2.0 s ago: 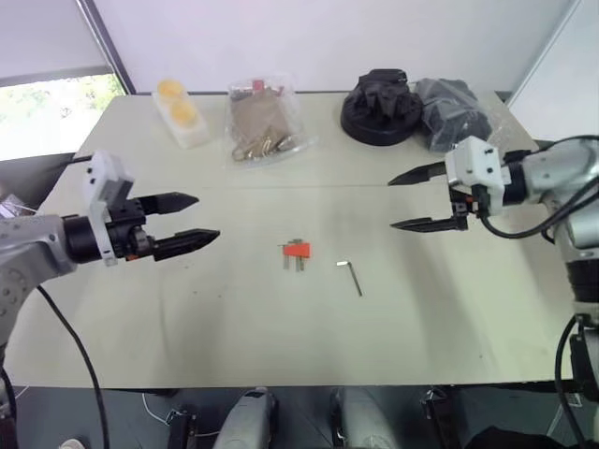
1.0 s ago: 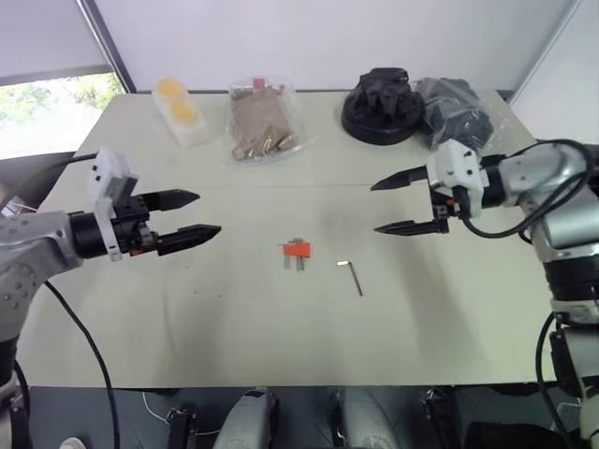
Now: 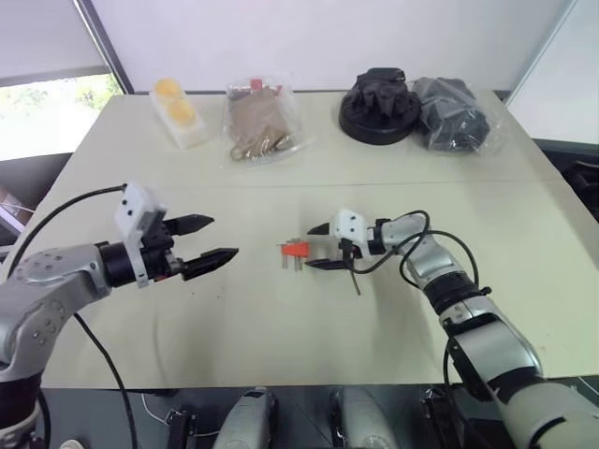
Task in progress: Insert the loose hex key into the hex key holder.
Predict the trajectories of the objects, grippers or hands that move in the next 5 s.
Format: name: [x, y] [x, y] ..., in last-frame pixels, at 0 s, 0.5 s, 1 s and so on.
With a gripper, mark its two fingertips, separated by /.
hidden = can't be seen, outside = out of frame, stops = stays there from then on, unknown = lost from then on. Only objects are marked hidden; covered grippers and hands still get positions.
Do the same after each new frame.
orange hex key holder: [295, 252] [291, 252] [289, 243] [295, 200] [285, 153] [279, 161] [283, 162] [282, 171] [286, 168] stops
left gripper: [214, 219]/[239, 250] [213, 223]/[239, 254] [214, 219]/[240, 250] [220, 197]/[246, 226] [257, 154]/[280, 182] [265, 153]/[289, 178] [280, 163]/[293, 169] [283, 152]/[300, 176] [285, 160]/[296, 165] stops
right gripper: [306, 233]/[304, 263] [300, 234]/[299, 261] [298, 232]/[297, 249] [304, 187]/[305, 207] [299, 138]/[299, 161] [292, 144]/[293, 166] [294, 144]/[294, 167] [292, 155]/[294, 176] [298, 151]/[299, 173] [299, 150]/[299, 173] [306, 140]/[303, 185]

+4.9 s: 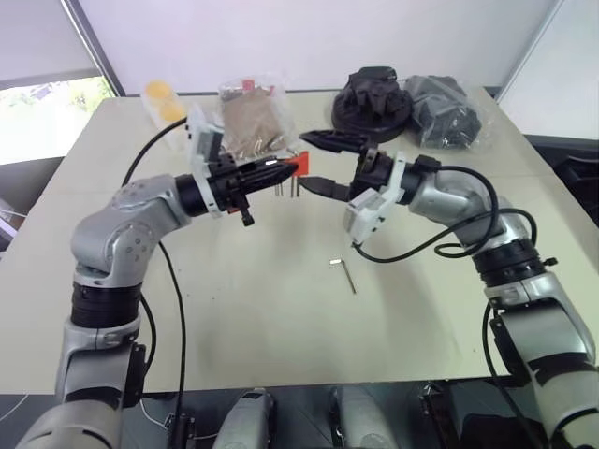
orange hex key holder: [290, 169] [285, 174] [272, 186] [265, 192] [263, 191] [263, 190] [264, 191] [267, 193] [268, 194] [267, 193] [265, 190]
silver hex key: [345, 273] [349, 273] [352, 274] [352, 275] [356, 271] [352, 272] [355, 271] [361, 270] [347, 268] [343, 265] [324, 196]
left gripper: [287, 162]/[299, 166] [284, 167]/[295, 171] [272, 180]/[281, 184] [265, 187]/[275, 190] stops
right gripper: [299, 136]/[298, 180] [334, 155]/[324, 207] [345, 215]/[335, 255] [358, 248]/[345, 275] [354, 254]/[346, 262] [347, 262]/[340, 266] [351, 261]/[345, 264] [357, 257]/[352, 261] [347, 261]/[343, 263] [343, 260]/[340, 262] [326, 192]/[323, 195]

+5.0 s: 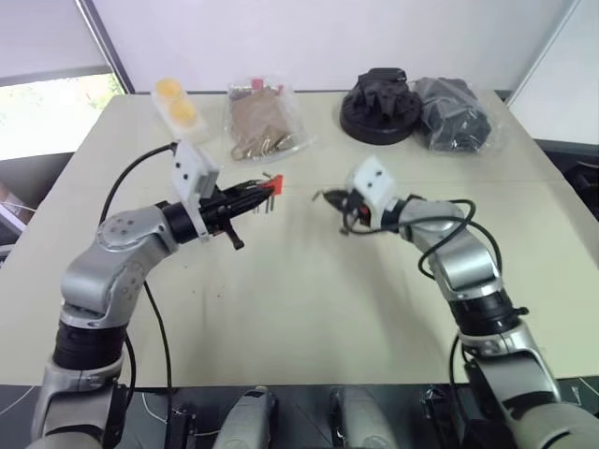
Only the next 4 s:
orange hex key holder: [265, 190] [264, 180] [263, 166] [264, 163] [265, 160] [266, 160] [267, 160] [306, 196] [340, 225]
silver hex key: [324, 196] [320, 93] [290, 98] [284, 106] [277, 113] [277, 134] [278, 161] [318, 198] [351, 229]
left gripper: [266, 185]/[275, 189] [265, 173]/[274, 177] [264, 159]/[273, 163] [265, 157]/[274, 160] [266, 154]/[275, 157] [266, 155]/[276, 158] [267, 155]/[276, 159] [306, 191]/[313, 192] [341, 220]/[346, 219]
right gripper: [326, 192]/[323, 195] [323, 80]/[319, 83] [295, 83]/[290, 87] [287, 90]/[283, 94] [280, 97]/[275, 102] [285, 111]/[272, 120] [291, 128]/[269, 143] [345, 156]/[327, 175] [376, 153]/[358, 174]

